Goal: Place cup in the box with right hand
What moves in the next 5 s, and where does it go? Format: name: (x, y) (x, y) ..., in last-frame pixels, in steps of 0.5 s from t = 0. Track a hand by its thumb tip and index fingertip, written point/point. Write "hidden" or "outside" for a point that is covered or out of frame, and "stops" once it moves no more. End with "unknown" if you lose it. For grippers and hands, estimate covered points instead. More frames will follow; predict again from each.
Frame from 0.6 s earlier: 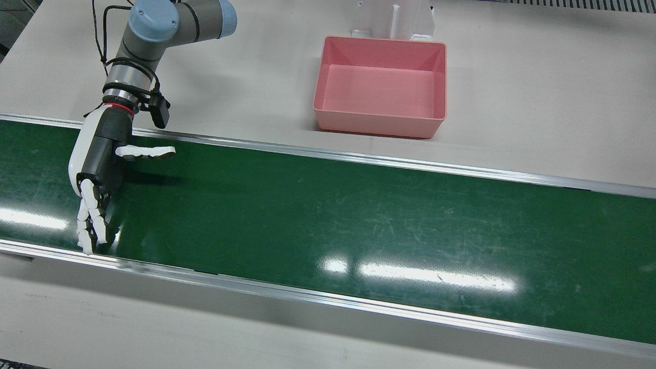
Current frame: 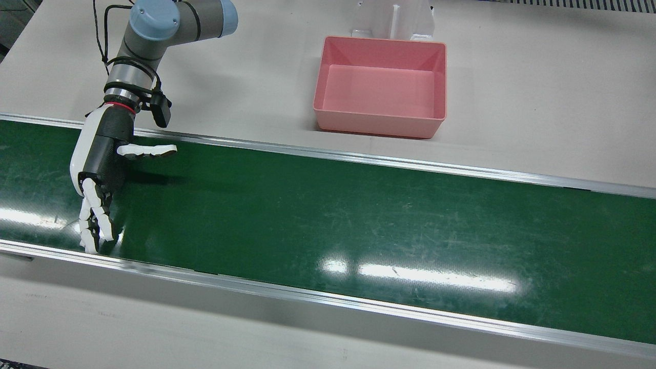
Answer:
light blue plastic cup: hidden hidden (651, 265) (630, 256) (602, 247) (558, 241) (514, 235) (473, 229) (431, 223) (391, 217) (351, 212)

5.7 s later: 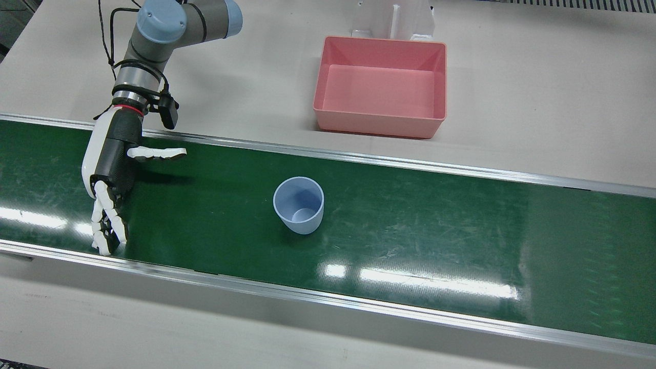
light blue plastic cup: (299, 205) (263, 200) (226, 195) (190, 191) (151, 189) (127, 173) (127, 134) (170, 87) (308, 19) (371, 14) (384, 23)
five-fingered robot hand: (186, 152)/(124, 242) (187, 151)/(128, 240) (188, 151)/(132, 238) (189, 151)/(135, 237) (175, 165)/(125, 237) (164, 159)/(122, 220) (159, 118)/(131, 176) (194, 71)/(181, 116) (317, 7)/(328, 25) (361, 3)/(395, 39) (372, 2)/(405, 52)

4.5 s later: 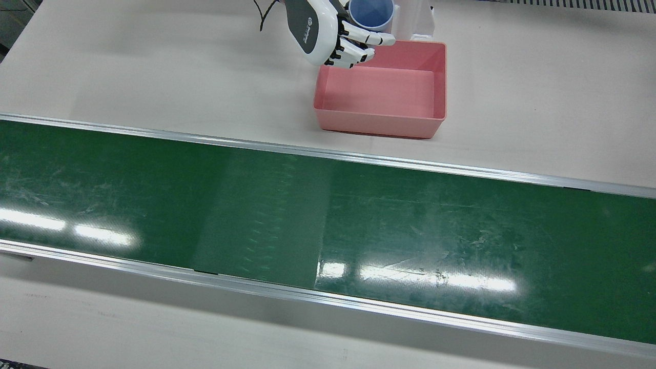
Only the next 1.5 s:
light blue plastic cup: (371, 14) (384, 23) (384, 65) (378, 99)
five-fingered robot hand: (361, 3)/(395, 39) (372, 2)/(405, 52) (370, 1)/(405, 56) (365, 1)/(401, 55)

